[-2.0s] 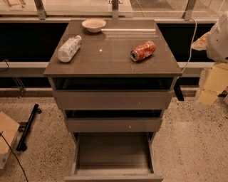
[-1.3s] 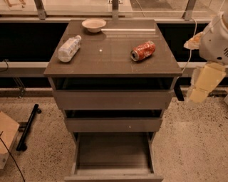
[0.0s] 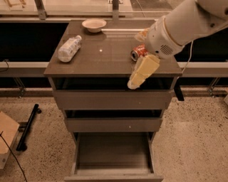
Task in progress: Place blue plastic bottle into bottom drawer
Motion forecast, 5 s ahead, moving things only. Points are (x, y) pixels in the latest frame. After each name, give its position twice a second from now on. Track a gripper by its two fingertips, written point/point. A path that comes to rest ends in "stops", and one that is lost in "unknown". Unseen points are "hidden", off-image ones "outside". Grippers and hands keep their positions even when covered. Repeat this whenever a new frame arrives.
robot gripper with yellow fingers: (132, 87)/(131, 80) (121, 84)/(121, 77) (111, 81)/(111, 74) (100, 80)/(100, 73) (85, 77)/(86, 70) (75, 73)/(76, 68) (68, 71)/(70, 65) (61, 69)/(63, 62) (55, 68)/(57, 60) (50, 65)/(52, 58) (46, 62)/(45, 59)

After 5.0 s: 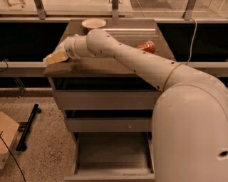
clear plastic bottle with blue label: (67, 48) (66, 47) (66, 47) (66, 47) (66, 47) (65, 46) (63, 44) (64, 42) (69, 39) (77, 37) (80, 44)
robot gripper with yellow fingers: (46, 62)/(45, 59) (47, 61)/(46, 57) (50, 59)/(48, 55) (50, 58)/(48, 54) (47, 57)/(45, 53) (46, 54)/(48, 50) (53, 50)/(63, 44) (56, 48)/(68, 42) (63, 44)/(75, 38) (74, 45)/(86, 38) (82, 54)/(93, 45)

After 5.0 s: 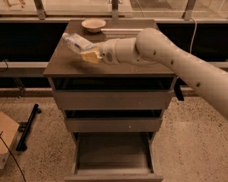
clear plastic bottle with blue label: (80, 44) (75, 59) (89, 83) (98, 86) (103, 99) (115, 109) (127, 118) (133, 126) (131, 126) (124, 131) (122, 136)
robot gripper with yellow fingers: (82, 54)/(93, 45) (79, 72)/(92, 58) (93, 99)/(107, 82) (101, 101)/(114, 85) (107, 113)/(119, 97) (119, 122)/(131, 107) (131, 130)/(142, 118) (138, 138)/(148, 125) (135, 139)/(144, 125) (129, 142)/(137, 129) (126, 145)/(134, 133)

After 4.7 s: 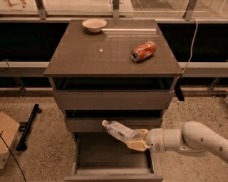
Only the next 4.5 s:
clear plastic bottle with blue label: (122, 133) (121, 137) (121, 142) (122, 146) (123, 148) (121, 149) (120, 150) (118, 151) (115, 153) (114, 154)
robot gripper with yellow fingers: (127, 143)/(135, 130) (126, 146)/(134, 134) (126, 150)/(134, 140) (127, 154)/(134, 144) (128, 155)/(135, 146) (126, 156)/(133, 147) (124, 156)/(131, 148) (121, 157)/(128, 149) (119, 158)/(125, 150) (118, 160)/(124, 153)

